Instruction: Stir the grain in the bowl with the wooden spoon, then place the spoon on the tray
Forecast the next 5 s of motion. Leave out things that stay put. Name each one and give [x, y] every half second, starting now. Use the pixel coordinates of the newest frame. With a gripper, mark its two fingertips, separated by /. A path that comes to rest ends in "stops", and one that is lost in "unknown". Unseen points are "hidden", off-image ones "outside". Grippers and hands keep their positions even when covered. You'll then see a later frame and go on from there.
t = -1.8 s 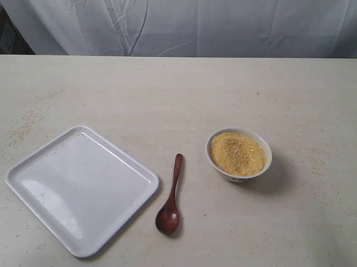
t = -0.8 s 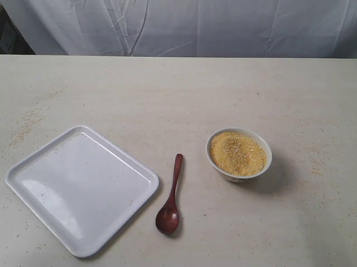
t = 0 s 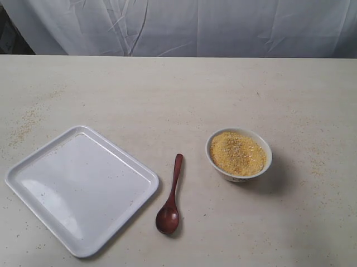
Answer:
dark wooden spoon: [170, 200] [170, 200] [170, 200] [171, 201] [180, 196] [216, 167] [246, 145] [246, 146] [247, 146] [247, 146] [252, 140]
robot's right gripper: outside [264, 133]/[264, 133] [171, 150]/[173, 150] [169, 163]/[189, 163] [173, 160]/[181, 160] [261, 94]/[270, 97] [251, 112]/[268, 118] [268, 78]/[269, 78] [273, 92]/[273, 93] [251, 111]/[258, 125] [244, 102]/[245, 104]

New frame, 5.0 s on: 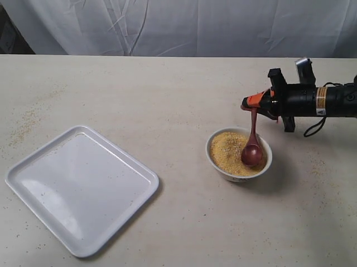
dark wooden spoon: [252, 140] [249, 98] [236, 114] [233, 126] [242, 126] [240, 123] [235, 120] [232, 120] [234, 133] [234, 136] [235, 127]
robot's right gripper: [244, 102]/[245, 104] [234, 43]/[235, 44] [203, 85]/[206, 85] [209, 89]/[211, 89] [210, 75]/[213, 74] [194, 83]/[197, 82] [203, 101]/[205, 100] [189, 75]/[192, 74] [195, 105]/[198, 105] [199, 89]/[202, 88] [188, 81]/[191, 80]

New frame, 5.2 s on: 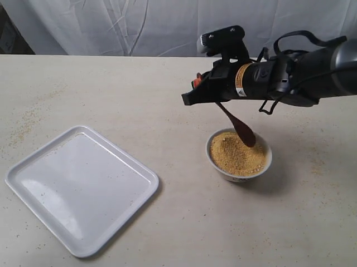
dark wooden spoon: [235, 121] [228, 121] [224, 107] [172, 115] [112, 168] [101, 178] stops
robot's right gripper: [194, 86]/[197, 84] [190, 83]/[193, 82] [203, 69]/[207, 68] [70, 75]/[73, 75] [46, 157]/[58, 154] [45, 128]/[69, 123] [98, 67]/[98, 67] outside outside outside outside

